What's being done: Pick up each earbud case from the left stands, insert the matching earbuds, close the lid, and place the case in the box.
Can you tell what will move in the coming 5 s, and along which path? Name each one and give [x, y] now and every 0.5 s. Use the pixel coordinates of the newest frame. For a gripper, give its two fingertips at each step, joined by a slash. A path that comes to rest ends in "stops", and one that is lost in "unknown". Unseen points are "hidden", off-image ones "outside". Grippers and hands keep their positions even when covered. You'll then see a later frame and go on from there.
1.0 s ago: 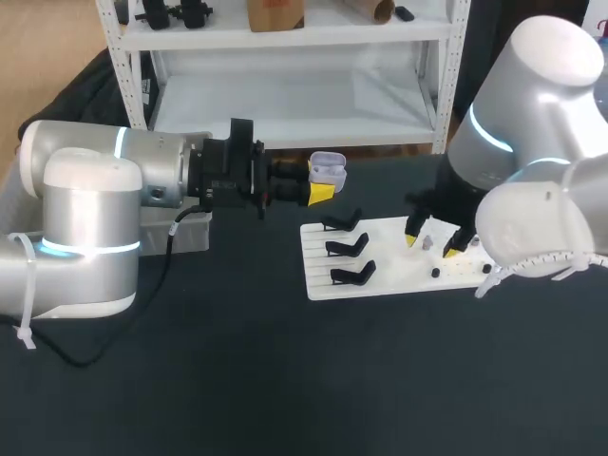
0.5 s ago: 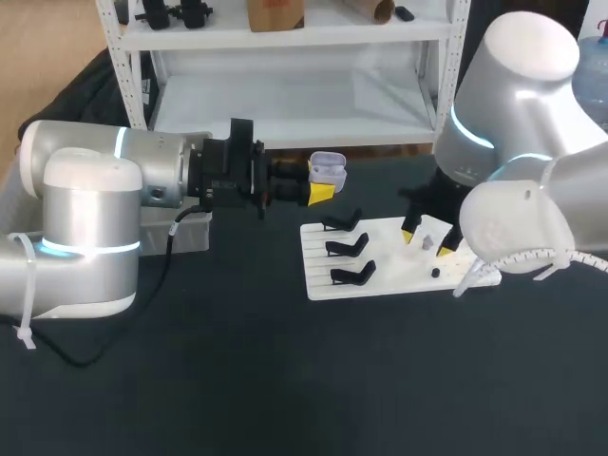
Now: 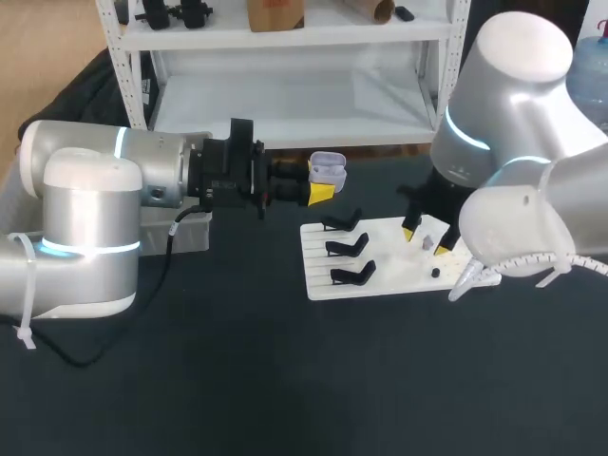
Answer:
purple earbud: [427, 242] [427, 242] [427, 242] [428, 241] [430, 229] [433, 203] [407, 183] [363, 165] [339, 162] [330, 167] [326, 170]
robot's right gripper: [414, 240]/[437, 252] [416, 240]/[438, 251] [419, 243]/[434, 251] [423, 245]/[432, 249] [426, 233]/[435, 237] [435, 211]/[445, 213] [402, 174]/[411, 173] [355, 161]/[363, 158] [331, 163]/[338, 159] [323, 166]/[331, 162] [321, 168]/[329, 164]

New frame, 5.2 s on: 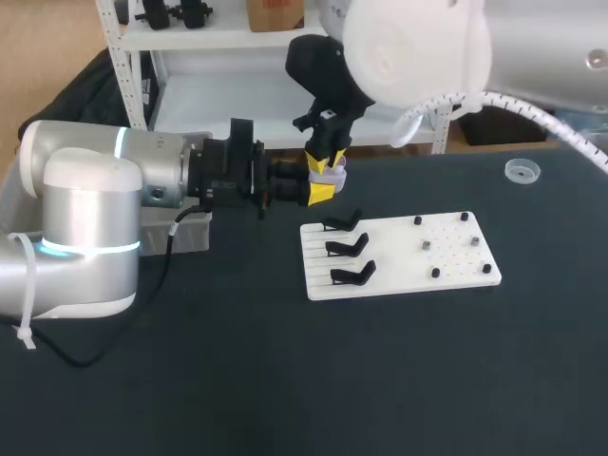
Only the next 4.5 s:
purple earbud case: [328, 173] [328, 173] [328, 173] [328, 173] [328, 173] [328, 173] [328, 173] [328, 175] [306, 157] [224, 141]
robot's left gripper: [331, 178]/[333, 188] [331, 178]/[333, 188] [331, 178]/[333, 188] [332, 178]/[333, 189] [331, 178]/[333, 188] [331, 178]/[333, 188] [331, 178]/[333, 188] [331, 178]/[333, 188] [324, 160]/[325, 171] [223, 133]/[225, 144]
robot's right gripper: [320, 169]/[328, 165] [320, 171]/[327, 167] [313, 175]/[329, 167] [314, 173]/[330, 164] [312, 157]/[329, 148] [324, 136]/[342, 129] [328, 151]/[344, 146] [334, 152]/[350, 147] [382, 141]/[413, 143] [394, 152]/[446, 156]

